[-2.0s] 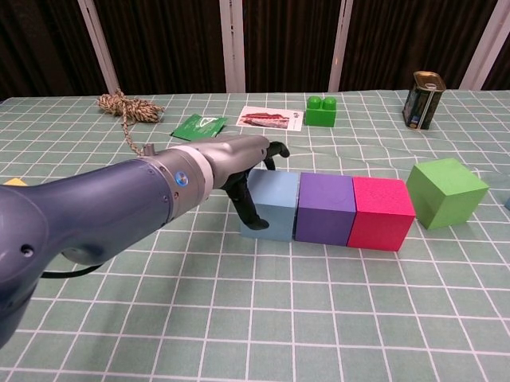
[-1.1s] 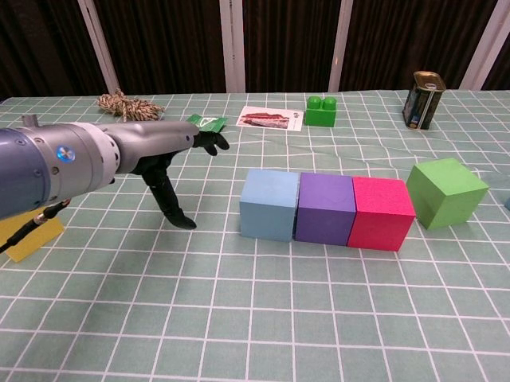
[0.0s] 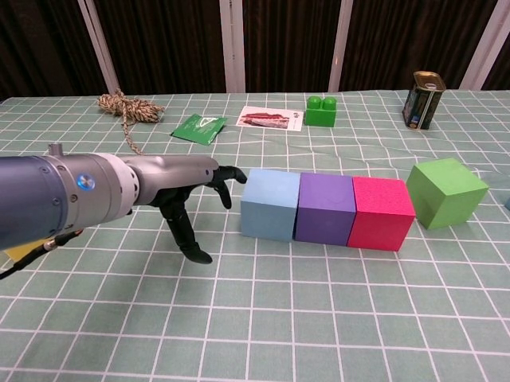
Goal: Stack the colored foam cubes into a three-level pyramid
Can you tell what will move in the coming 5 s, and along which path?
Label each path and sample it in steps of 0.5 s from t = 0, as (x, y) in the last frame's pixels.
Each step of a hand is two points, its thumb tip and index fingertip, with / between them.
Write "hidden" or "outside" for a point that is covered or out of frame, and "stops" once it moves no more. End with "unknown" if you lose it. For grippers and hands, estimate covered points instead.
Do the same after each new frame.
light blue foam cube: (270, 205) (277, 208) (281, 209) stops
purple foam cube: (325, 209) (332, 210) (336, 211) stops
red foam cube: (381, 213) (387, 214) stops
left robot hand: (210, 261)/(245, 181) (212, 264)/(249, 184) (193, 242)/(231, 159) (101, 186)/(134, 86) (10, 154)/(36, 38) outside outside outside outside outside outside

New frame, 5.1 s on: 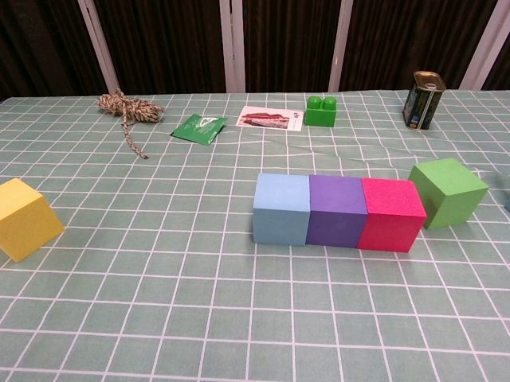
periwinkle blue foam cube: (508, 204) (506, 197) (508, 177) hidden hidden hidden hidden hidden hidden hidden hidden

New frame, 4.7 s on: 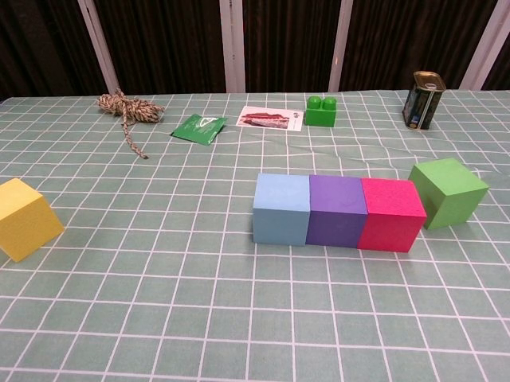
periwinkle blue foam cube: hidden hidden hidden (485, 130) (418, 136) (384, 155) (374, 162) (374, 162) (373, 167) (363, 170) (361, 168)
right robot hand: outside outside outside (501, 137)/(467, 65) (436, 144)/(391, 74) (398, 161)/(355, 94) (382, 167)/(343, 105) (379, 165)/(344, 107) (375, 169)/(348, 114) (366, 171)/(343, 116) (365, 169)/(341, 114)

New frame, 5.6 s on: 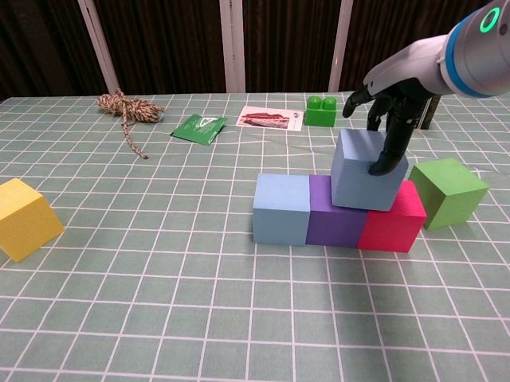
left robot hand: outside outside outside outside outside outside outside outside (0, 171)/(40, 72) (0, 205)/(57, 118) (0, 225)/(57, 146)
right robot hand: (371, 171)/(346, 115) (378, 173)/(351, 117) (380, 176)/(353, 120) (379, 180)/(351, 125) (381, 189)/(348, 131) (411, 182)/(370, 115) (477, 163)/(435, 91) outside outside outside outside

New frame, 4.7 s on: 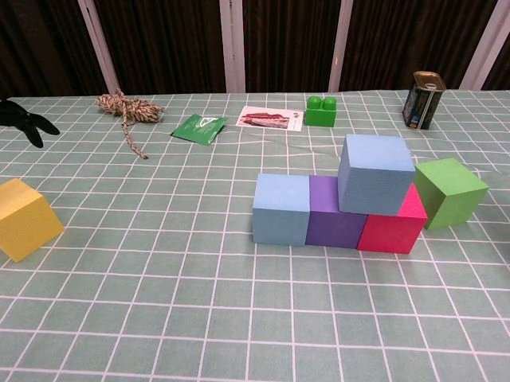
yellow foam cube: (22, 220) (22, 220) (22, 220) (25, 215) (35, 204) (78, 192) (129, 191) (143, 195) (144, 196) (144, 196) (149, 193)
left robot hand: (0, 215)/(57, 133) (0, 231)/(56, 155) (0, 238)/(70, 170) (1, 230)/(76, 168) (18, 215)/(82, 154) (73, 201)/(120, 141) (131, 196)/(164, 138) (153, 205)/(184, 138) (128, 204)/(164, 133) (136, 208)/(175, 138) (144, 201)/(178, 142)

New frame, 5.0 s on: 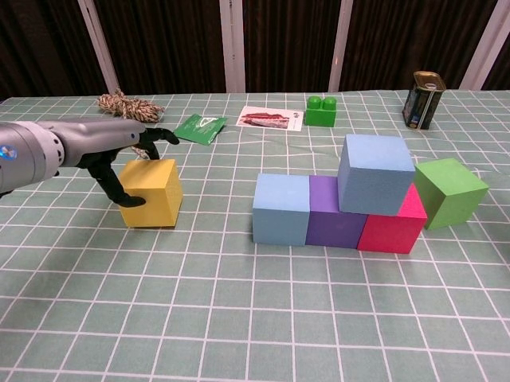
yellow foam cube: (149, 193) (180, 156) (227, 144) (261, 148) (280, 157) (296, 166) (304, 168) (307, 169) (309, 169) stops
left robot hand: (144, 201)/(178, 142) (174, 164)/(210, 101) (225, 150)/(261, 89) (261, 154)/(295, 93) (280, 162)/(313, 102) (298, 171)/(328, 111) (305, 174)/(334, 113) (309, 174)/(336, 114) (312, 177)/(339, 115) stops

